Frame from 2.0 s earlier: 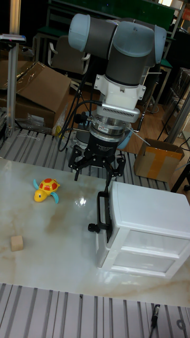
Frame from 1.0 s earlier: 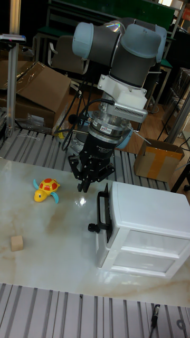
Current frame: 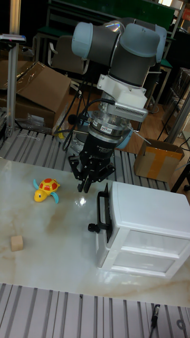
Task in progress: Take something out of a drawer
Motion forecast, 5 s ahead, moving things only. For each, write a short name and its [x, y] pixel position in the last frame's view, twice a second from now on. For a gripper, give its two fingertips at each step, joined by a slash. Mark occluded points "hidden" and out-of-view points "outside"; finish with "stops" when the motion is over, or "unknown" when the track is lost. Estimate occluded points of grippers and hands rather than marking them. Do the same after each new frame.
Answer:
white drawer with black handle: [141, 219] [141, 219] [141, 219] [141, 219] [141, 219] [141, 219] [141, 219] [141, 219] [140, 219] [139, 219] [136, 218]
black two-finger gripper: [80, 191]/[86, 192] [90, 194]/[101, 195] [92, 191]/[108, 192] [92, 188]/[111, 188] [88, 193]/[107, 194] [87, 200]/[106, 200] [85, 204]/[104, 204] [85, 207]/[104, 207] [83, 208]/[102, 208] [81, 207]/[100, 207] [79, 204]/[98, 203]

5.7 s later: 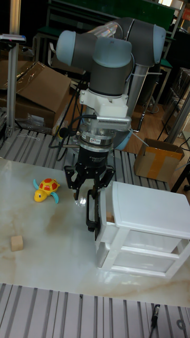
white drawer with black handle: [131, 217] [131, 217] [131, 217] [131, 217] [131, 217] [131, 217] [131, 217] [122, 216] [118, 215] [114, 215] [111, 214]
black two-finger gripper: [76, 200]/[94, 199] [79, 190]/[97, 189] [87, 183]/[100, 183] [97, 187]/[104, 187] [106, 191]/[108, 191] [107, 197]/[109, 197] [108, 201]/[110, 201] [100, 199]/[103, 200] [99, 196]/[102, 197] [98, 193]/[101, 194] [92, 196]/[94, 197]

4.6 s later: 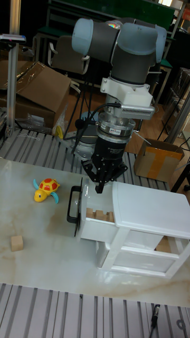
white drawer with black handle: [113, 214] [111, 214] [109, 213] [106, 213] [104, 212] [102, 211] [102, 211] [102, 211] [102, 211] [99, 211] [93, 211]
white plastic drawer cabinet: [144, 229] [143, 228] [142, 227] [140, 225] [139, 224] [138, 223] [138, 223] [138, 223] [138, 223] [137, 223] [135, 221]
wooden cube: [114, 219] [112, 218] [110, 218] [108, 217] [105, 217] [104, 216] [104, 216] [104, 216] [104, 216] [101, 216] [95, 216]
black two-finger gripper: [98, 193]/[100, 193] [91, 197]/[93, 198] [87, 199]/[89, 199] [89, 196]/[91, 196] [91, 192]/[93, 193] [93, 191]/[95, 191] [91, 192]/[93, 192] [86, 193]/[88, 193] [80, 194]/[83, 194] [75, 194]/[77, 194] [67, 193]/[69, 193]

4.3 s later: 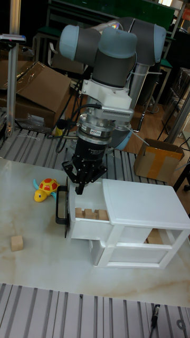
white drawer with black handle: [102, 211] [96, 211] [89, 210] [87, 210] stops
white plastic drawer cabinet: [138, 223] [136, 222] [134, 220] stops
wooden cube: [104, 216] [97, 216] [91, 216] [89, 216] stops
black two-finger gripper: [78, 194]/[80, 194] [70, 193]/[72, 194] [62, 193]/[64, 193] [62, 190]/[69, 190] [65, 187]/[78, 187] [68, 186]/[85, 185] [72, 191]/[92, 190] [74, 196]/[93, 195] [75, 200]/[94, 200] [76, 204]/[96, 204] [77, 209]/[97, 208]

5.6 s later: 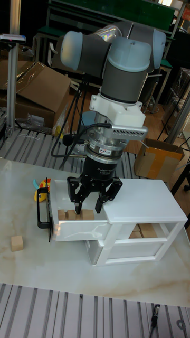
wooden cube: [88, 216] [89, 209] [91, 200] [92, 193] [91, 188] [90, 183] [85, 179] [74, 172] [57, 167] [43, 168] [29, 170]
black two-finger gripper: [78, 214]/[98, 213] [80, 207]/[98, 206] [84, 199]/[98, 198] [85, 193]/[98, 191] [84, 188]/[97, 186] [84, 183]/[97, 181] [78, 178]/[91, 177] [66, 172]/[80, 171] [49, 166]/[63, 165] [36, 168]/[50, 167] [22, 169]/[36, 168]

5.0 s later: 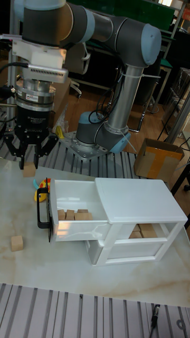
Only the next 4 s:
wooden cube: [29, 170] [21, 184] [13, 196] [7, 205] [1, 214] [1, 219] [0, 223] [0, 228] [3, 228]
black two-finger gripper: [22, 169]/[36, 168] [13, 183]/[28, 182] [6, 196]/[20, 194] [3, 205]/[14, 203] [0, 214]/[7, 213] [0, 218]/[7, 217] [0, 222]/[7, 221] [0, 226]/[7, 225] [0, 219]/[11, 217]

